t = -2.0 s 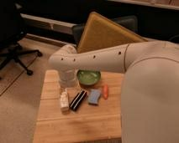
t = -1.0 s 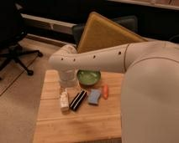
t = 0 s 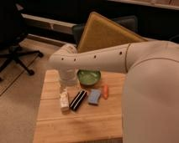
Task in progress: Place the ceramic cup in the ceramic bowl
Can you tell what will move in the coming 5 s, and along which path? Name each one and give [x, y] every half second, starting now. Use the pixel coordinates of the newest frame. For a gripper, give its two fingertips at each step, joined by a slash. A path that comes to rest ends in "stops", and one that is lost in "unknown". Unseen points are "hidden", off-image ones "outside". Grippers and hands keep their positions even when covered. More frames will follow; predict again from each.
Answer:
robot's right gripper: [63, 93]/[80, 91] [61, 74]/[78, 68] [61, 65]/[76, 56] [66, 64]/[81, 56] [72, 62]/[84, 55] [74, 64]/[85, 57] [74, 65]/[86, 58] [72, 63]/[83, 57] [65, 65]/[75, 58] [65, 68]/[74, 62] [61, 70]/[70, 64]

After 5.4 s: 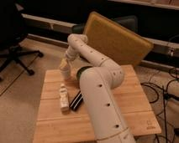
white translucent cup: [65, 71] [65, 72] [63, 69] [67, 66] [72, 63] [76, 60] [79, 62] [82, 66] [84, 68] [85, 71] [86, 72]
robot's right gripper: [61, 70]/[70, 64] [63, 71]/[69, 67] [66, 67]/[67, 66] [65, 56]/[66, 55] [77, 49]/[78, 49] [81, 56]/[82, 56] [86, 62]/[87, 62] [88, 65]/[89, 64] [88, 66]/[89, 66] [89, 69]/[90, 69] [89, 70]/[91, 70]

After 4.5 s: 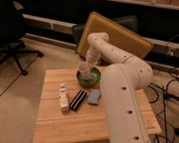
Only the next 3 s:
robot's right gripper: [89, 69]/[90, 69] [89, 70]/[91, 70] [89, 70]/[91, 70] [90, 70]/[91, 70] [87, 71]/[93, 70] [83, 71]/[97, 69] [83, 71]/[97, 69]

